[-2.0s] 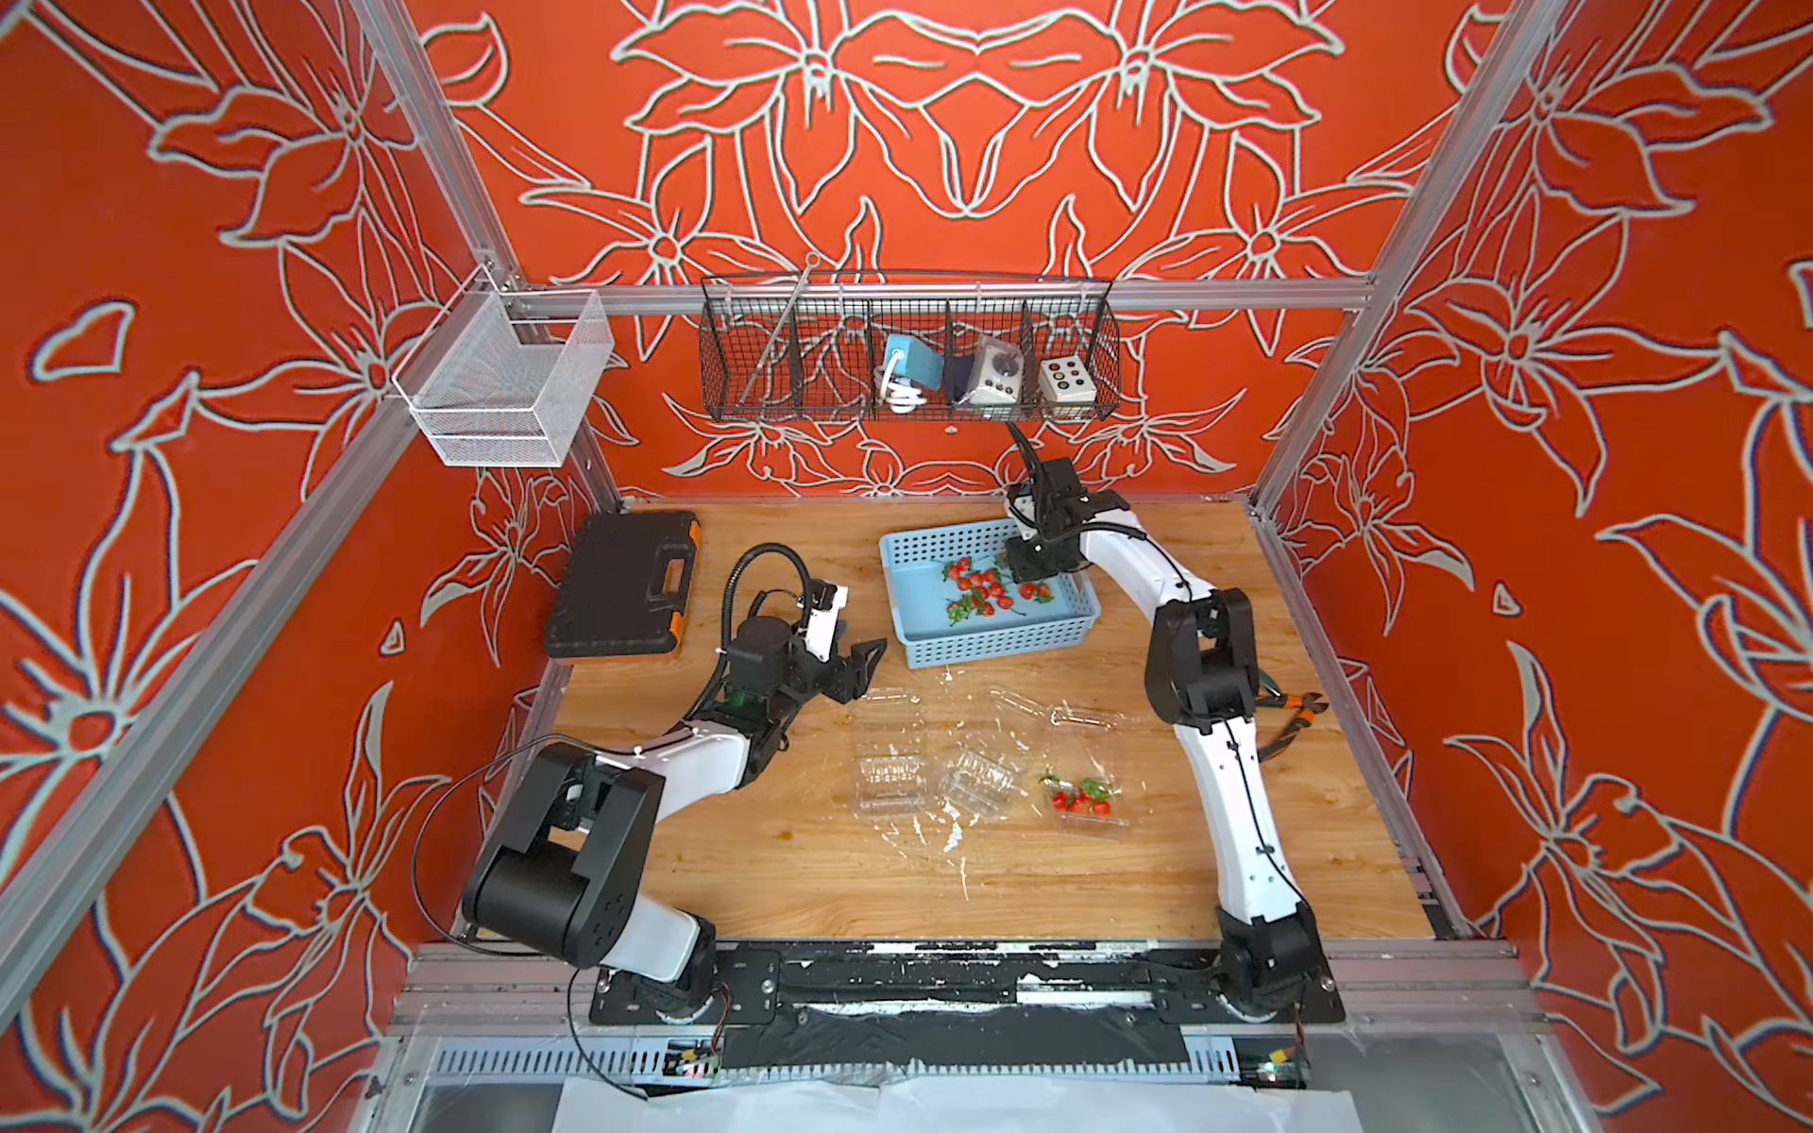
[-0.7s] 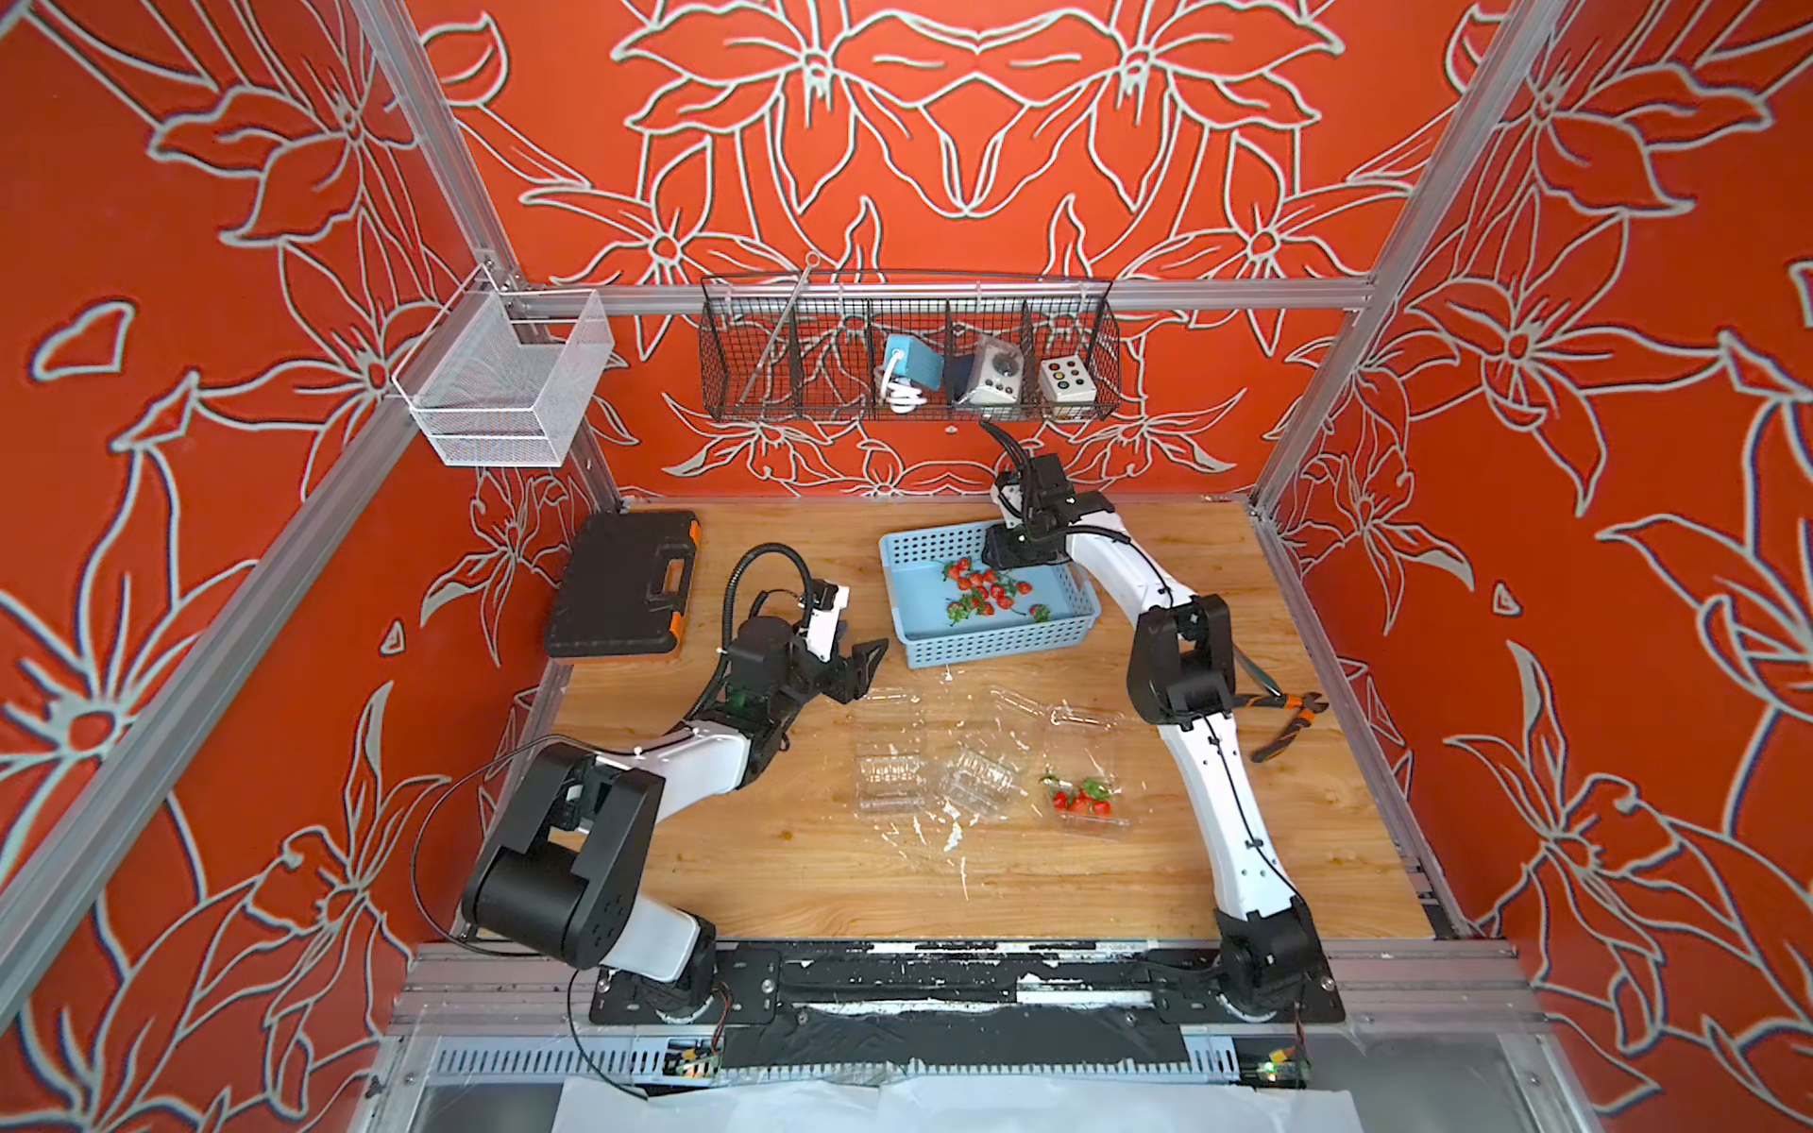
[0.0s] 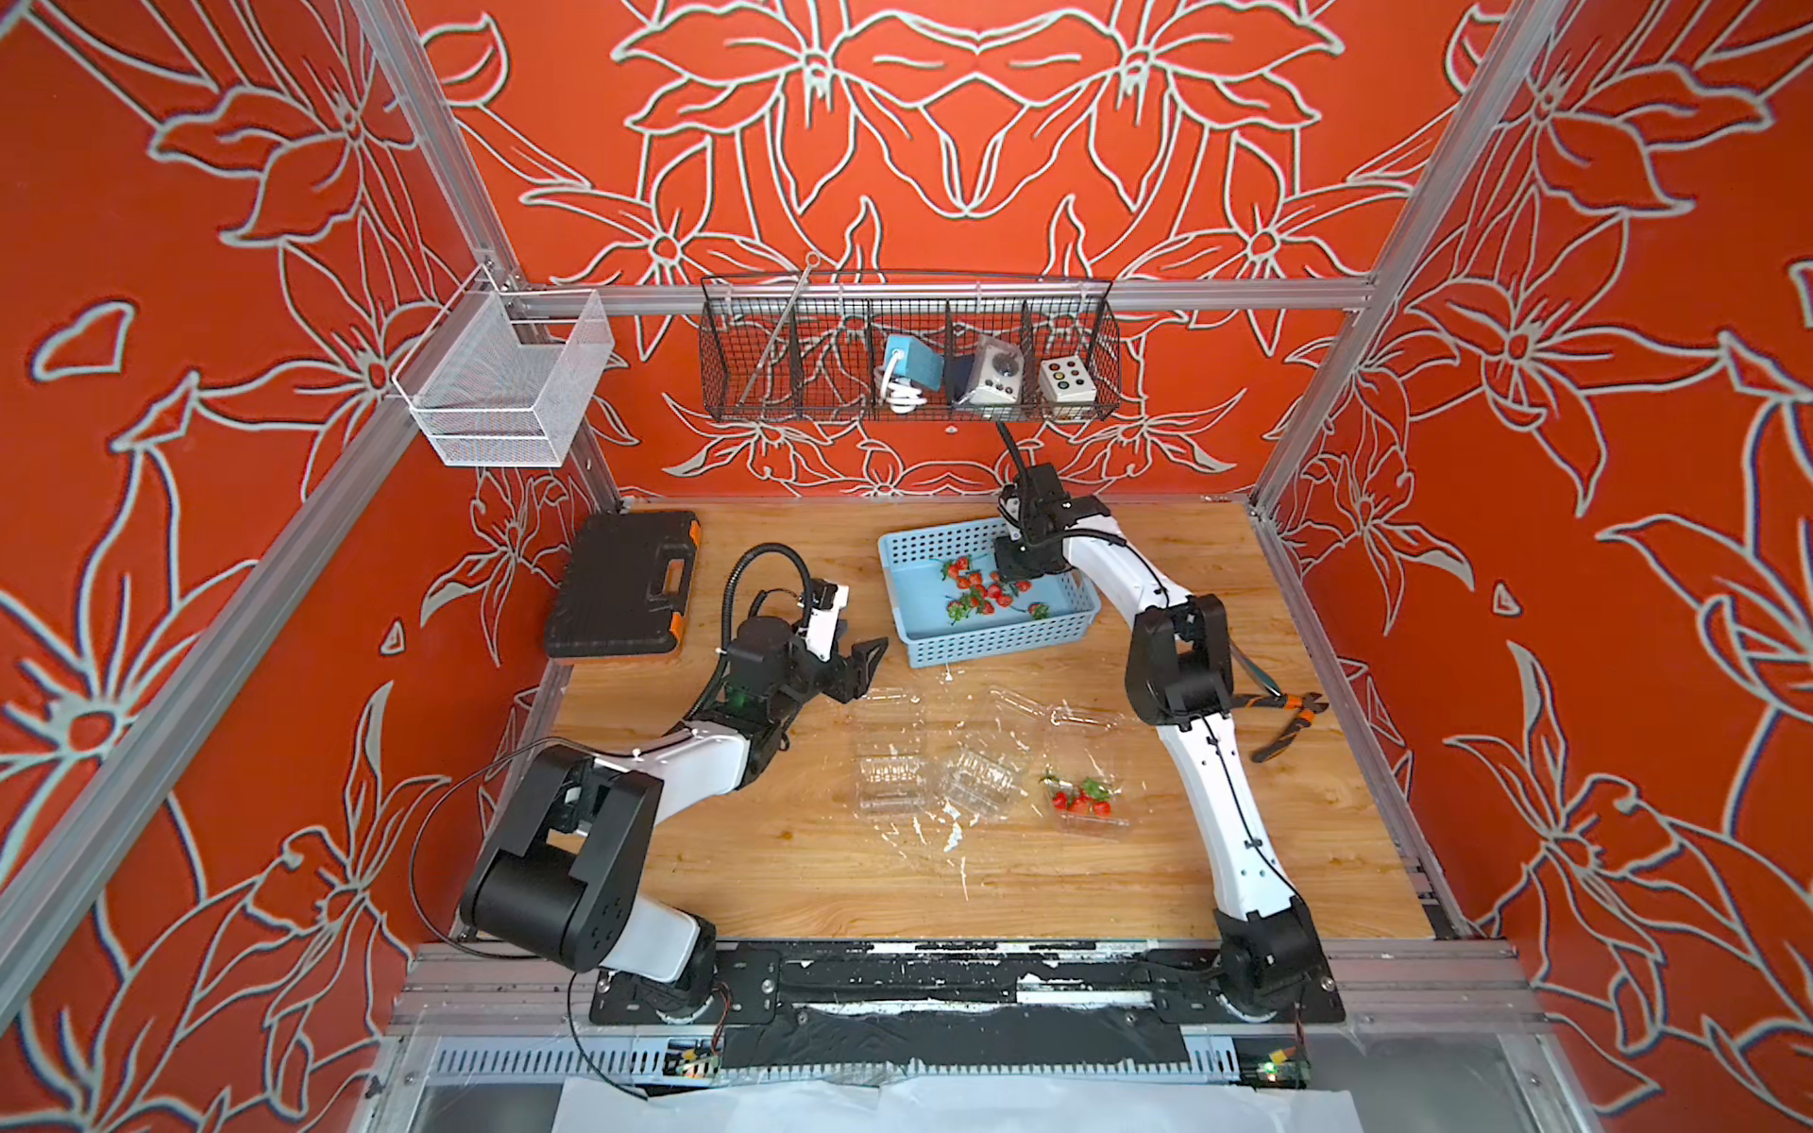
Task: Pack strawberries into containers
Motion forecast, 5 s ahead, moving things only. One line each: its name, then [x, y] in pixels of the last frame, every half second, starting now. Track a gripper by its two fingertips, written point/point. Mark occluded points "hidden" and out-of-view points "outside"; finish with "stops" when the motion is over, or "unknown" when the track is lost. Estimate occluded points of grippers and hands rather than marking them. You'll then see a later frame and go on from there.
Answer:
red strawberry: [1014, 581] [1030, 583] [1053, 640] [1080, 735] hidden hidden hidden hidden hidden hidden [1119, 787]
right gripper: [1006, 578]/[1020, 583] [1024, 580]/[1036, 588] [1051, 640]/[1060, 651] [1084, 739]/[1090, 755] [1090, 779]/[1096, 798] [1089, 804]/[1096, 825] [1084, 822]/[1094, 846] [1073, 818]/[1084, 842] [1063, 792]/[1074, 815] [1078, 763]/[1087, 788] [1088, 753]/[1096, 779]

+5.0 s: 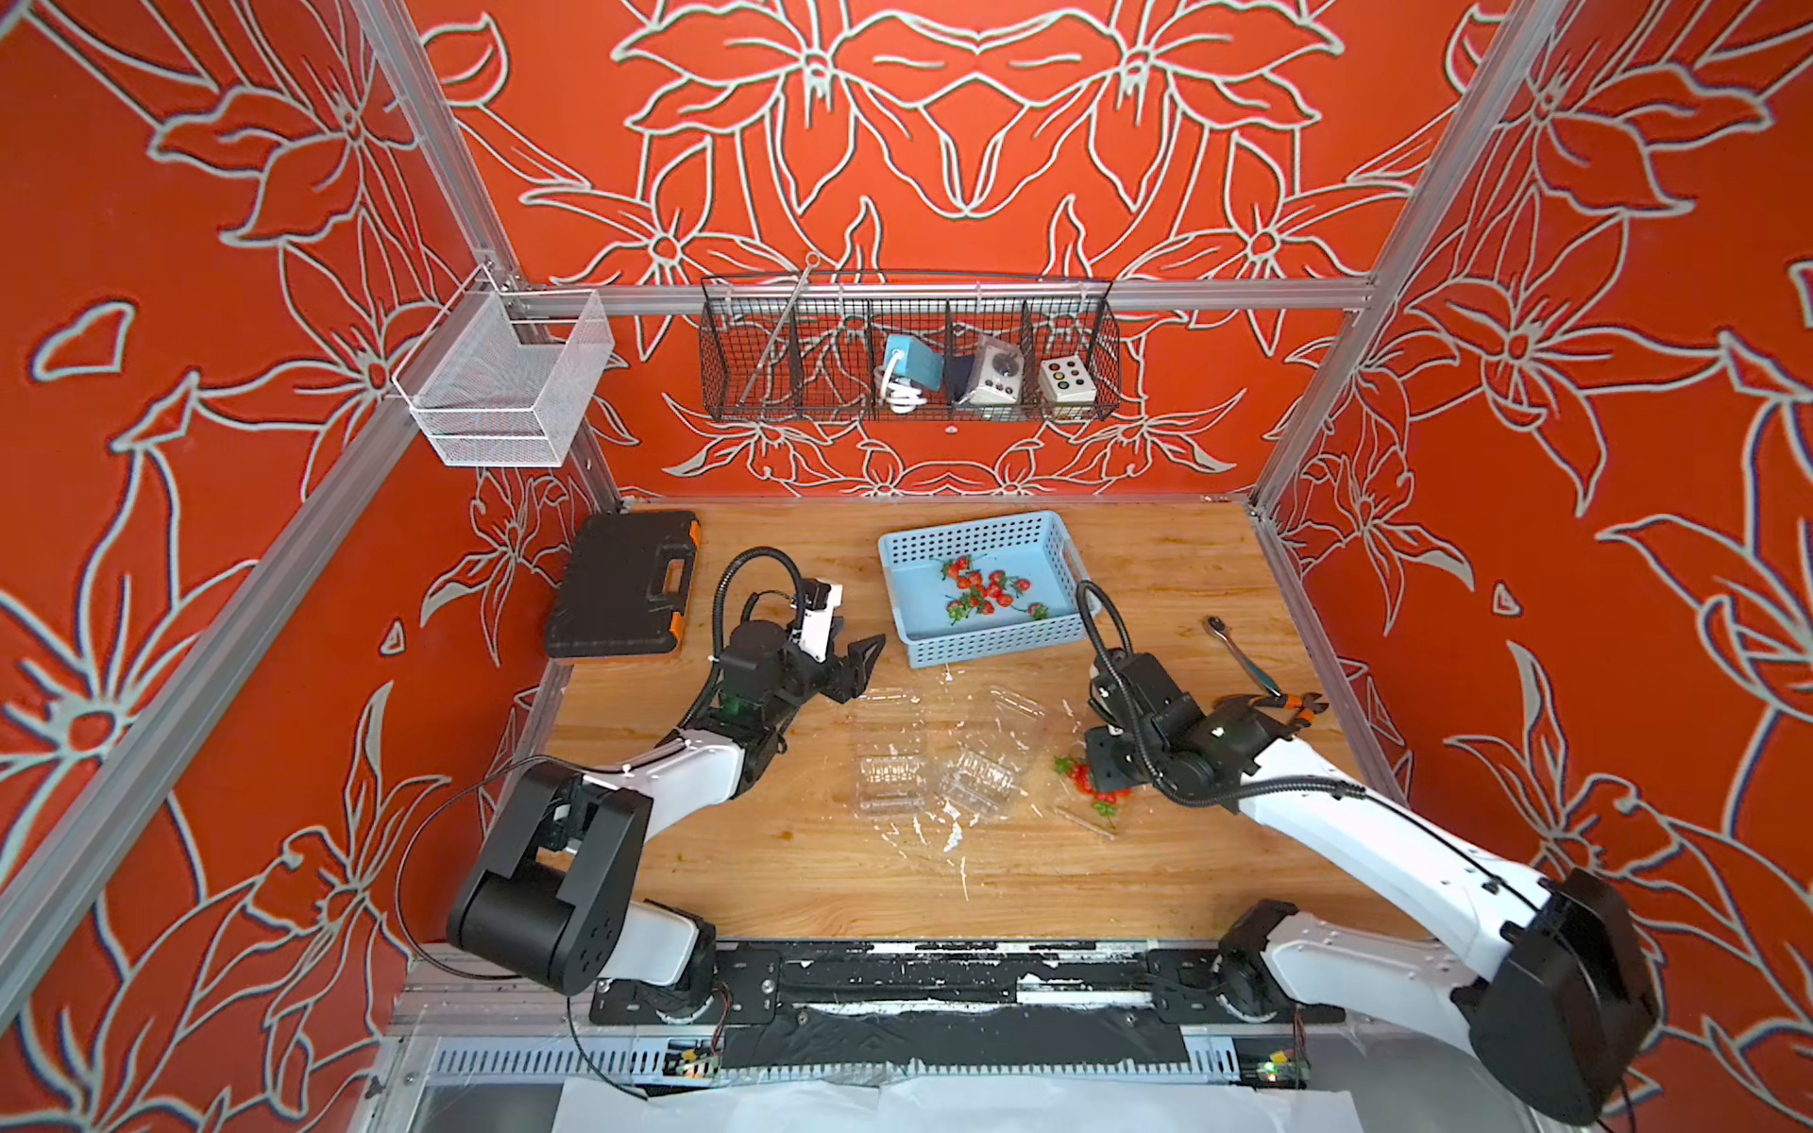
right gripper: [1088, 753]/[1096, 779] [1023, 623]/[1037, 649] [989, 564]/[1006, 581] [1006, 578]/[1020, 592] stops

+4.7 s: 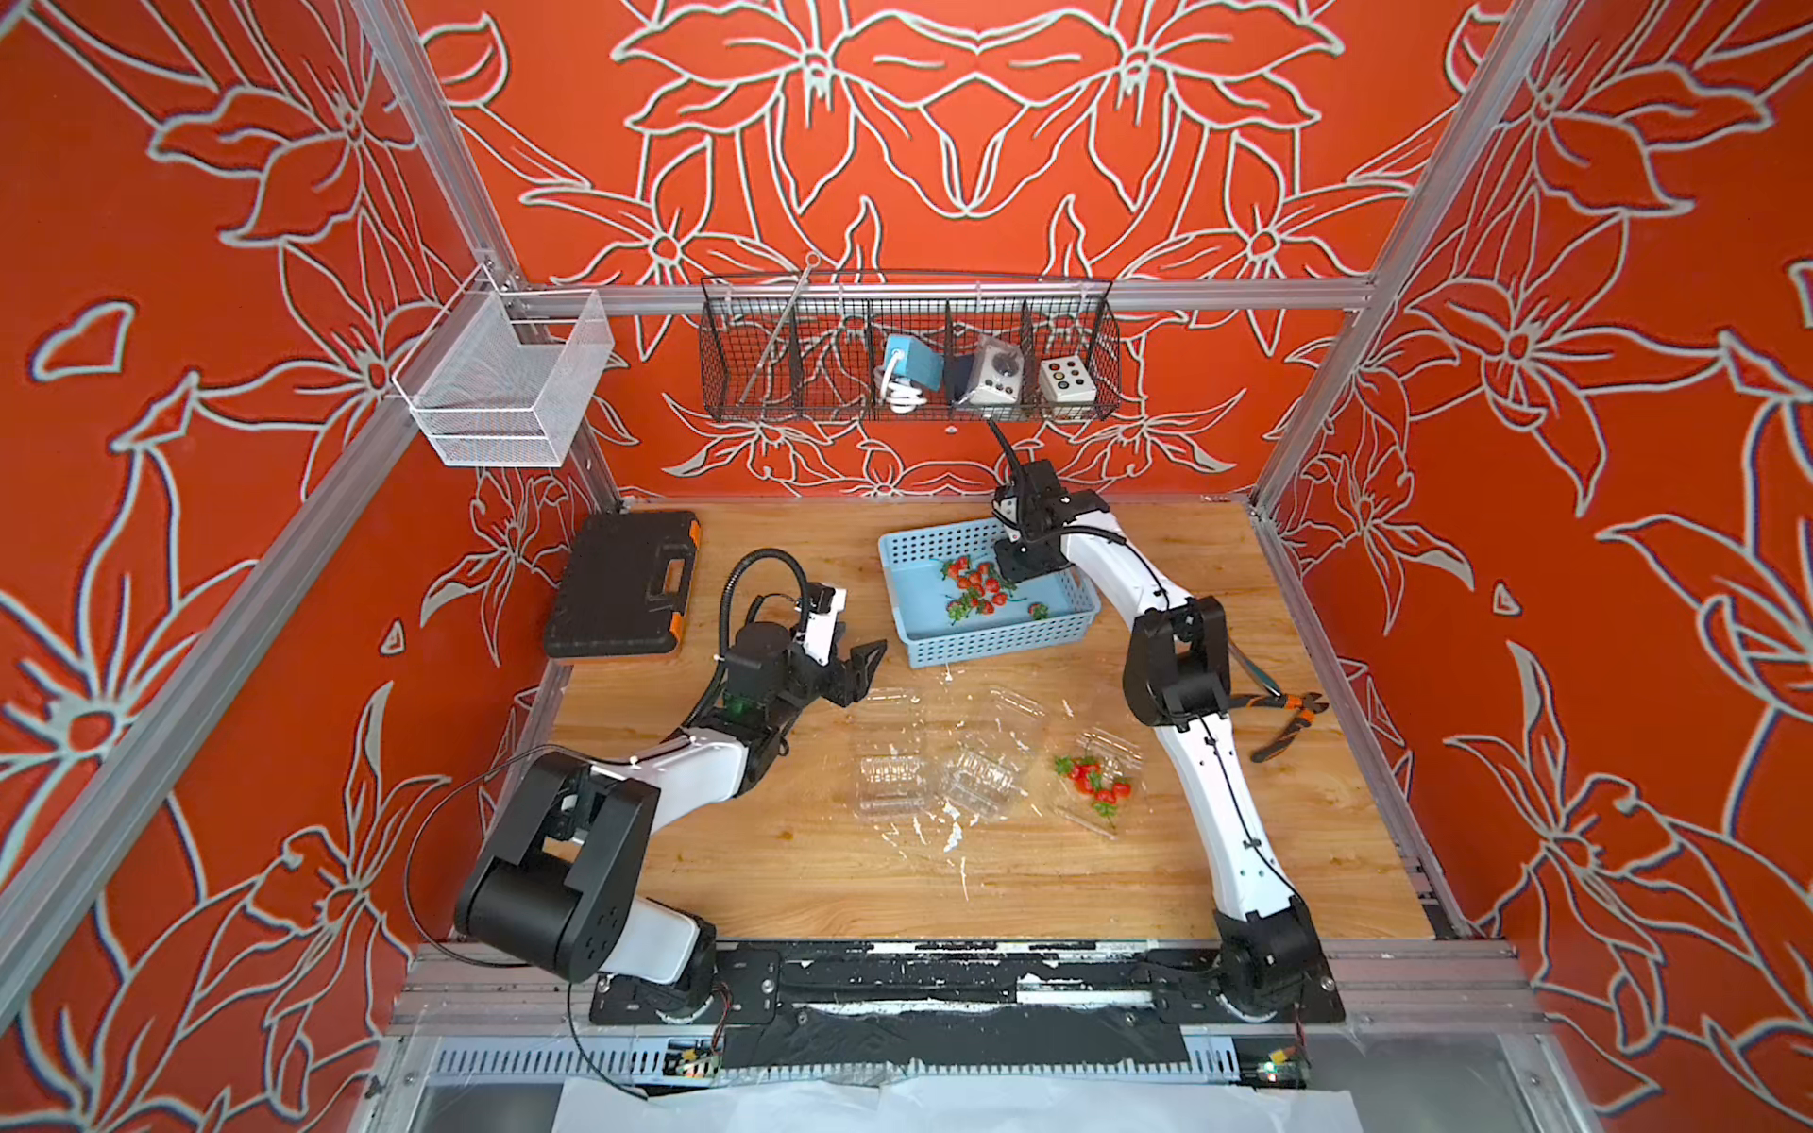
red strawberry: [1011, 578] [1011, 578] [1020, 593] [1030, 608] [1041, 638] [1065, 725] [1088, 813] stops
left gripper: [887, 640]/[867, 683] [887, 640]/[867, 683] [891, 642]/[870, 687] [895, 644]/[873, 691] [909, 646]/[886, 693] [964, 646]/[937, 691] [1020, 646]/[989, 688] [1081, 640]/[1049, 670] [1136, 646]/[1108, 654] [1137, 659]/[1109, 668] [1121, 693]/[1094, 700]
right gripper: [1000, 575]/[1017, 583] [1003, 575]/[1017, 583] [1013, 588]/[1027, 600] [1023, 601]/[1037, 616] [1037, 629]/[1051, 646] [1067, 714]/[1076, 732] [1096, 799]/[1102, 819] [1119, 758]/[1136, 805] [1142, 736]/[1164, 793] stops

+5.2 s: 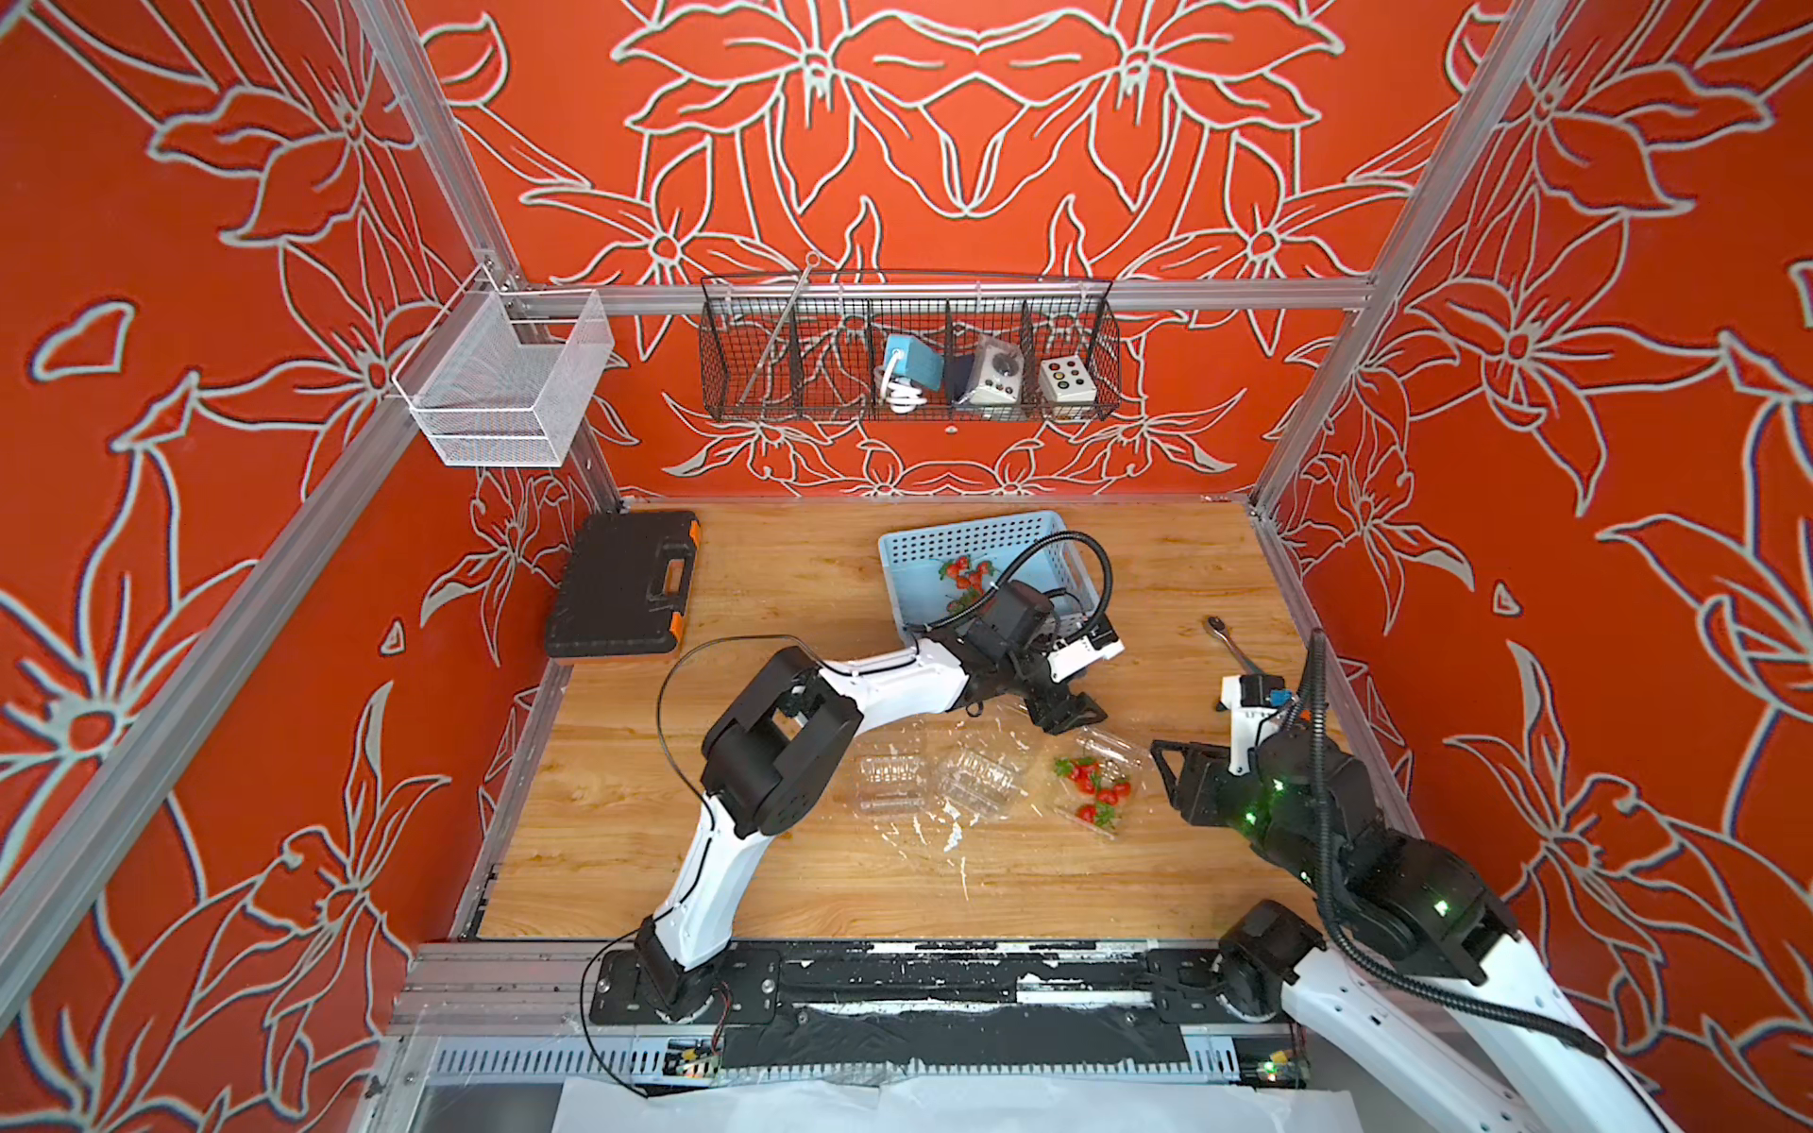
left gripper: [1108, 714]/[1082, 719] [1128, 736]/[1096, 745] [1098, 764]/[1071, 775] [1090, 773]/[1065, 785] [1082, 785]/[1054, 793] [1082, 785]/[1054, 793] [1082, 785]/[1054, 793] [1082, 785]/[1054, 793] [1079, 787]/[1054, 796] [1079, 779]/[1052, 789] [1059, 702]/[1023, 728]
right gripper: [1150, 742]/[1170, 799] [1150, 756]/[1170, 810] [1127, 790]/[1147, 831] [1112, 806]/[1134, 843] [1116, 804]/[1136, 844] [1110, 804]/[1130, 841] [1108, 806]/[1129, 842] [1106, 807]/[1128, 844] [1102, 816]/[1125, 850] [1103, 811]/[1126, 848] [1112, 787]/[1135, 826]

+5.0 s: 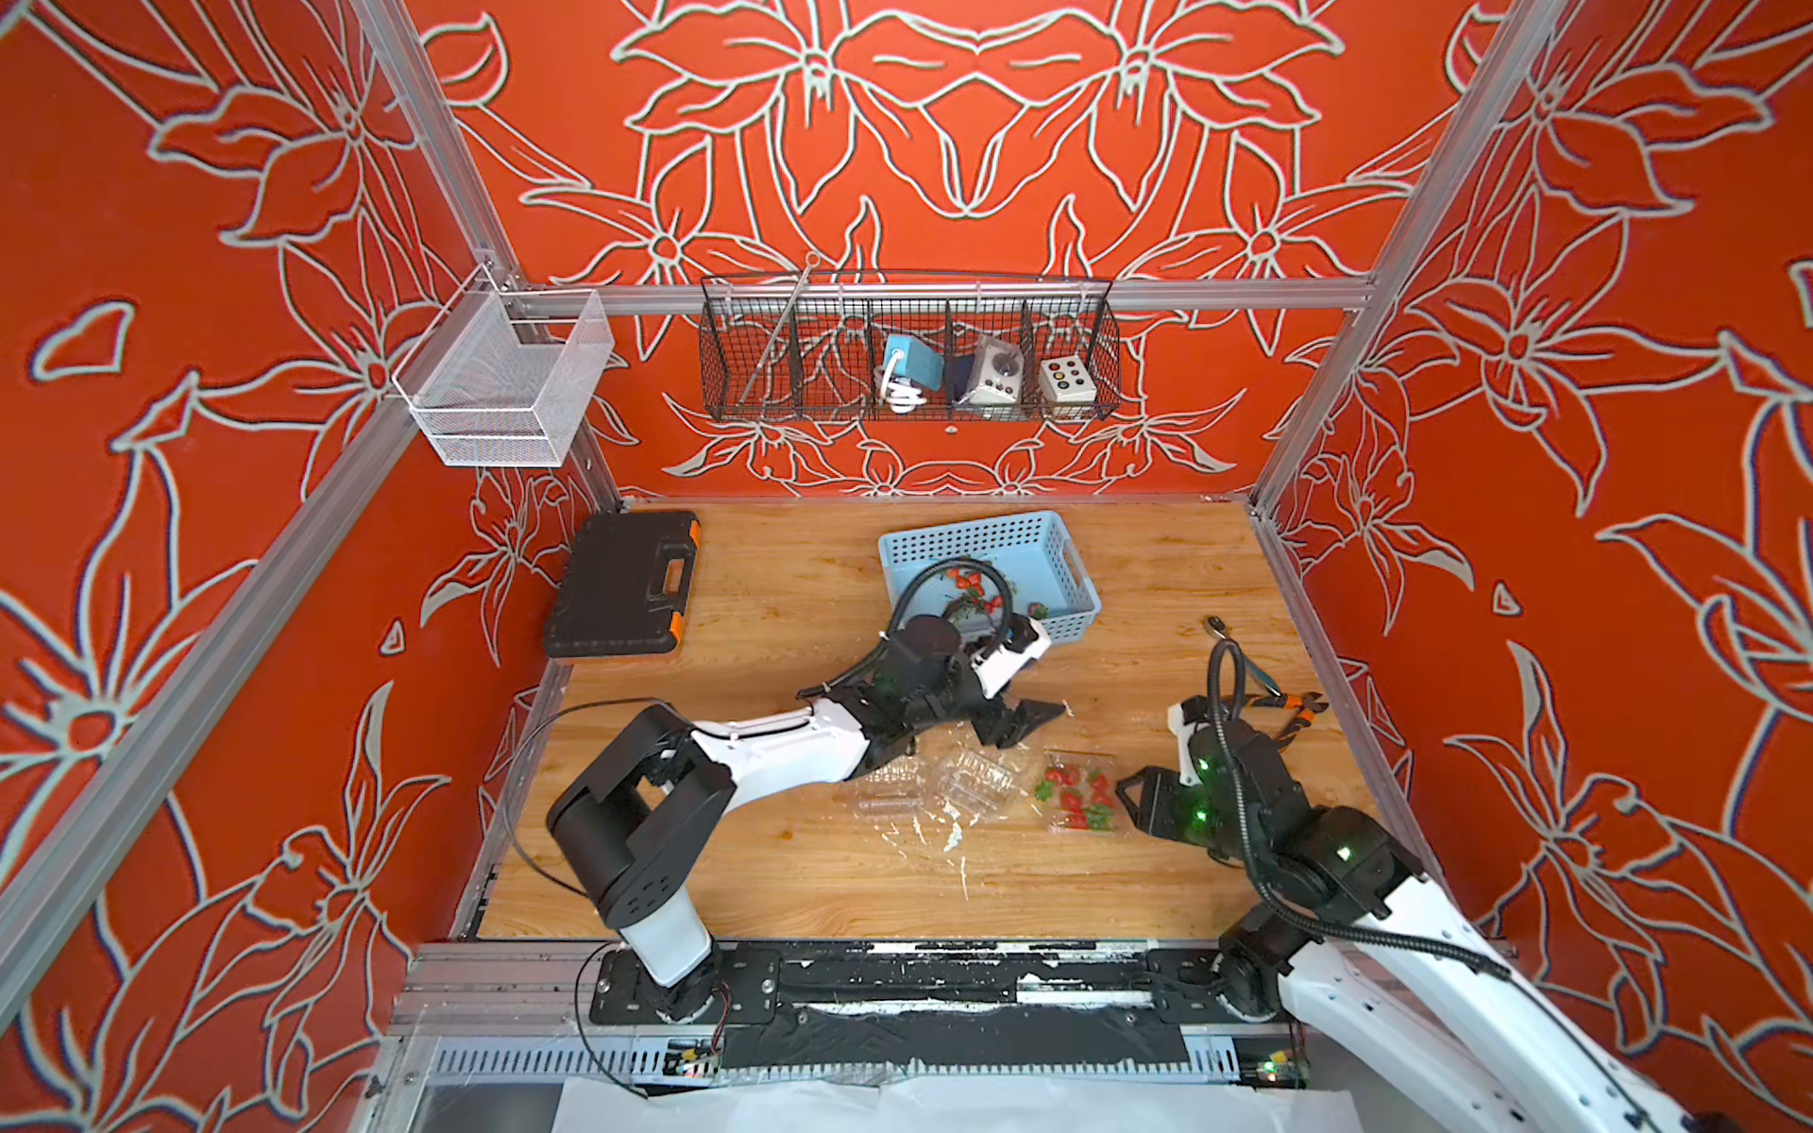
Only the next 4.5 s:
clear clamshell with strawberries: [1077, 793] hidden hidden hidden hidden [1130, 750] stops
red strawberry: [1096, 782] hidden hidden hidden hidden [1142, 733] stops
red strawberry: [1077, 819] hidden hidden hidden hidden [1139, 776] stops
left gripper: [1068, 705]/[1031, 731] [926, 653]/[908, 691] [815, 612]/[812, 660] [828, 616]/[820, 662] [840, 619]/[828, 665] [851, 620]/[834, 666] stops
right gripper: [1116, 785]/[1139, 824] [1058, 816]/[1077, 843] [1011, 833]/[1027, 850] [1008, 792]/[1023, 809] [1004, 750]/[1019, 767] [999, 704]/[1013, 721] [1007, 615]/[1021, 632] [1012, 566]/[1027, 583] [1014, 579]/[1030, 598] [1016, 592]/[1033, 612]

